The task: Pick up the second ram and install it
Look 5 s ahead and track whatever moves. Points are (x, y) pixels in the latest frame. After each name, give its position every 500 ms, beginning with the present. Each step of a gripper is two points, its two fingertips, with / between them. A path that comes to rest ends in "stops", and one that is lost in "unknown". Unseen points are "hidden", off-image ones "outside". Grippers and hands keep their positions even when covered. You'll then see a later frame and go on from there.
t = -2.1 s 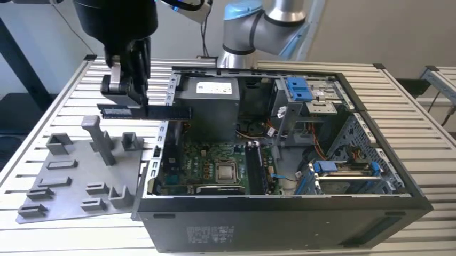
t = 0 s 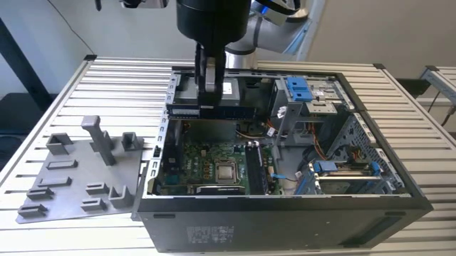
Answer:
RAM stick: (212, 112) (226, 112) (243, 112) (258, 113) (272, 113) (276, 110) (276, 106) (277, 102) (276, 96) (274, 88) (271, 80)
gripper: (211, 114)/(211, 116) (226, 114)/(226, 116) (241, 114)/(241, 116) (256, 113)/(256, 116) (269, 113)/(269, 115) (274, 113)/(275, 115) (274, 112)/(275, 114) (272, 104)/(272, 106) (269, 95)/(269, 97) (266, 87)/(267, 88) (264, 80)/(265, 81)

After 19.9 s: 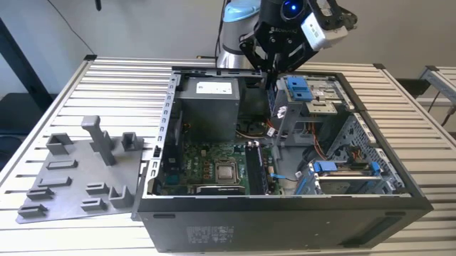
RAM stick: (271, 88) (272, 89) (273, 91) (273, 94) (273, 97) (272, 99) (272, 102) (271, 105) (271, 108) (270, 111) (270, 114)
gripper: (270, 86)/(268, 86) (271, 87)/(268, 87) (272, 89)/(269, 89) (271, 92)/(269, 92) (271, 95)/(269, 95) (271, 98)/(269, 98) (271, 101)/(269, 101) (271, 103)/(268, 103) (270, 106)/(268, 106) (270, 108)/(267, 108) (269, 110)/(267, 110)

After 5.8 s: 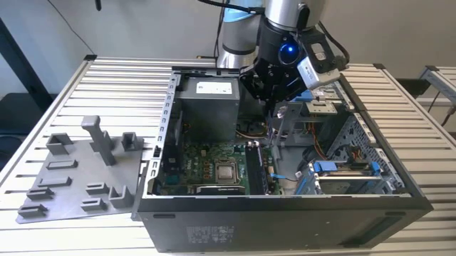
RAM stick: (269, 119) (269, 121) (269, 123) (269, 124) (269, 125) (269, 126) (268, 126) (268, 127) (268, 128) stops
gripper: (269, 113)/(266, 113) (268, 116)/(266, 116) (268, 118)/(266, 118) (268, 119)/(266, 119) (268, 120)/(265, 120) (268, 120)/(265, 120) (268, 121)/(265, 121) (267, 122)/(265, 122) (267, 123)/(265, 123) stops

